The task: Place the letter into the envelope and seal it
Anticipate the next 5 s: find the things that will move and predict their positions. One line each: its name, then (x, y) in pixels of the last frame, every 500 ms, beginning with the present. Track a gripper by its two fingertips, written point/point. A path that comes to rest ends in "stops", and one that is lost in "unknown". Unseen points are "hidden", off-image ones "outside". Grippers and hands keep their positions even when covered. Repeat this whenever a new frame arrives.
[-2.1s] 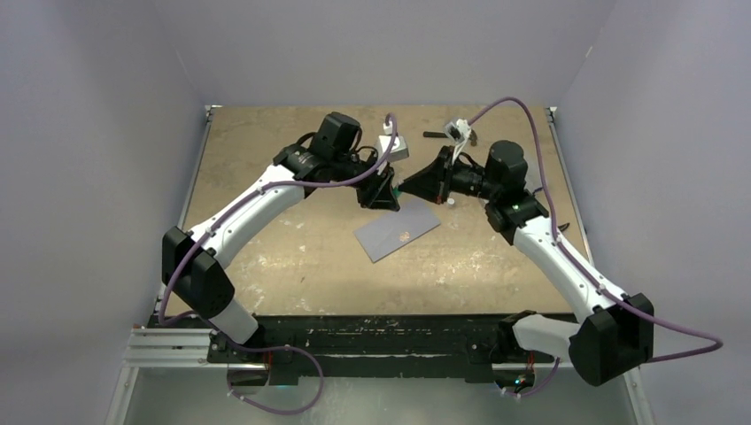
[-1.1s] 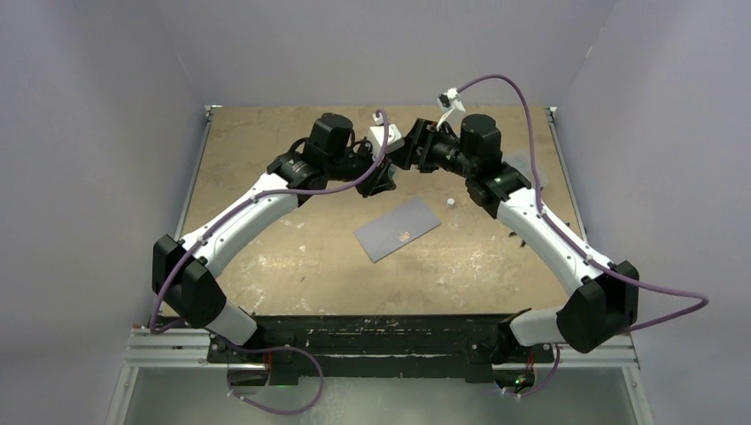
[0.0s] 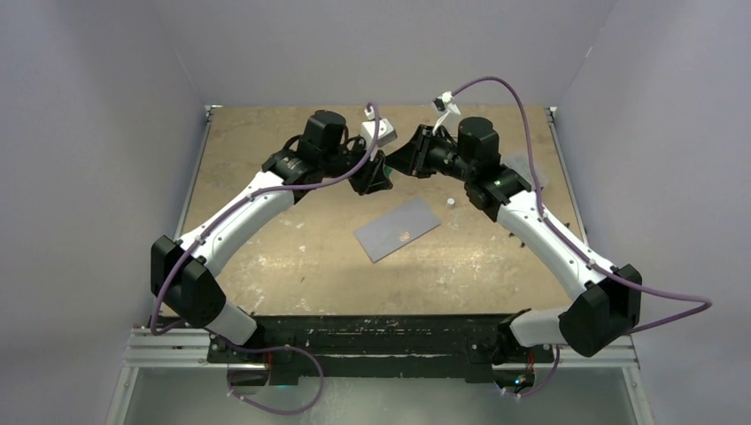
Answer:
green and white glue stick: (386, 174) (386, 199) (383, 168) (381, 169) (380, 170) (380, 171) (369, 155) (365, 152) (370, 160) (376, 168) (377, 179)
robot's left gripper: (388, 178)/(391, 183) (392, 203)/(391, 208) (384, 176)/(385, 181) (385, 170)/(387, 175) (384, 163)/(392, 171) (388, 167)/(390, 169) (371, 151)/(374, 149) (371, 150)/(373, 147) (369, 157)/(378, 143) (366, 169)/(375, 156) (374, 185)/(378, 178)
robot's right gripper: (386, 159)/(390, 159) (391, 190)/(391, 185) (392, 150)/(408, 145) (379, 150)/(392, 151) (383, 153)/(386, 152) (374, 153)/(391, 148) (374, 161)/(394, 155) (365, 158)/(381, 155) (372, 156)/(375, 155) (383, 174)/(385, 171) (380, 189)/(381, 186)

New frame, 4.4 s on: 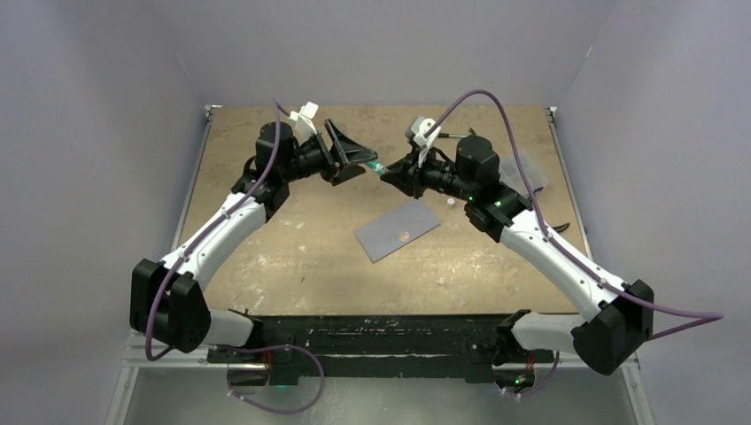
green and white glue stick: (375, 167) (377, 178) (378, 189) (361, 191) (331, 196) (329, 198) (336, 191) (351, 171) (366, 150) stops
small white cap: (451, 202) (451, 202) (451, 202) (451, 202) (451, 202) hidden hidden hidden (381, 149) stops
robot's left gripper: (365, 167)/(375, 154) (374, 184)/(378, 178) (376, 188)/(379, 183) (364, 182)/(367, 179) (324, 197)/(329, 194) (325, 197)/(330, 195) (328, 199)/(333, 196) (347, 181)/(351, 179) (370, 147)/(371, 144) stops
robot's right gripper: (382, 173)/(384, 170) (380, 189)/(381, 185) (379, 192)/(380, 188) (375, 197)/(389, 175) (441, 196)/(466, 202) (447, 203)/(465, 207) (449, 201)/(457, 203) (435, 180)/(437, 180) (391, 151)/(393, 151) stops

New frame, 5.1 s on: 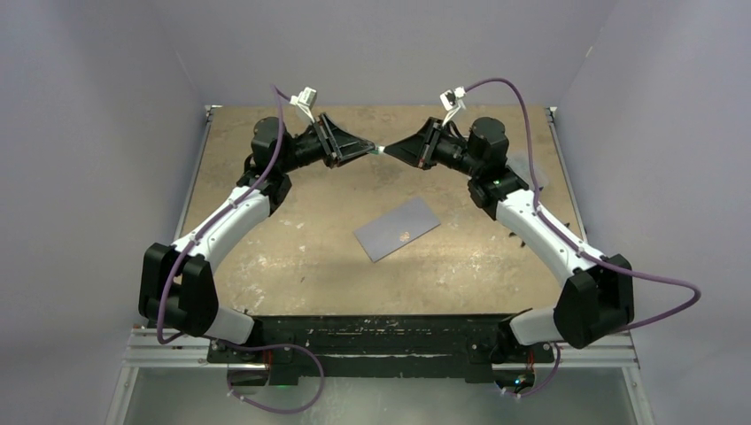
green and white glue stick: (367, 148) (368, 142) (369, 136) (374, 135) (393, 151) (384, 149) (380, 149) (379, 147) (378, 142) (382, 153) (386, 169)
small white cap: (381, 149) (382, 142) (382, 135) (386, 133) (402, 151) (396, 147) (393, 146) (392, 143) (389, 137) (385, 138) (390, 154)
robot's left gripper: (371, 147)/(373, 144) (373, 141)/(373, 138) (374, 134)/(373, 131) (378, 130)/(378, 127) (390, 149)/(389, 145) (385, 146)/(384, 142) (385, 147)/(383, 143) (387, 146)/(386, 142) (388, 139)/(387, 136) (396, 153)/(396, 150) (390, 167)/(392, 164)
robot's right gripper: (387, 149)/(389, 149) (384, 142)/(386, 142) (384, 135)/(385, 136) (382, 130)/(383, 131) (393, 138)/(402, 142) (397, 151)/(404, 153) (398, 145)/(399, 146) (394, 144)/(396, 145) (389, 140)/(390, 141) (382, 165)/(385, 167) (412, 155)/(431, 163)

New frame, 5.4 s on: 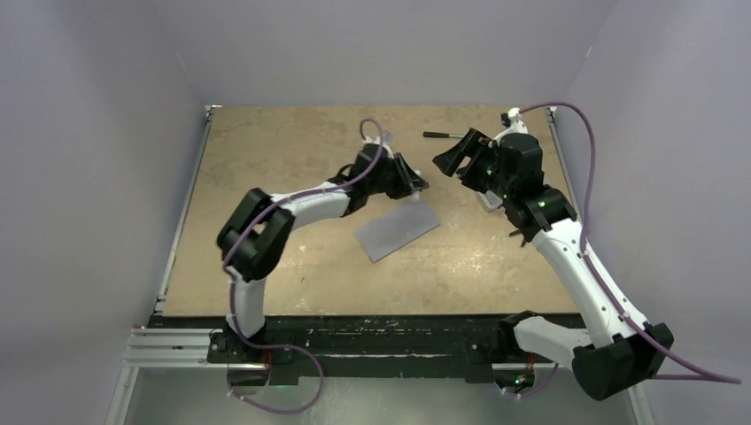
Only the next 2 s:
green and white glue stick: (415, 188) (447, 201) (476, 207) (470, 209) (464, 210)
small white cap: (418, 174) (450, 197) (481, 215) (474, 217) (468, 220)
robot's left gripper: (423, 187)/(427, 185) (453, 211)/(458, 208) (455, 205)/(462, 199) (453, 207)/(465, 202) (395, 183)/(422, 180)
robot's right gripper: (436, 159)/(457, 169) (448, 167)/(470, 177) (449, 174)/(472, 183) (446, 178)/(470, 185) (457, 154)/(483, 165)

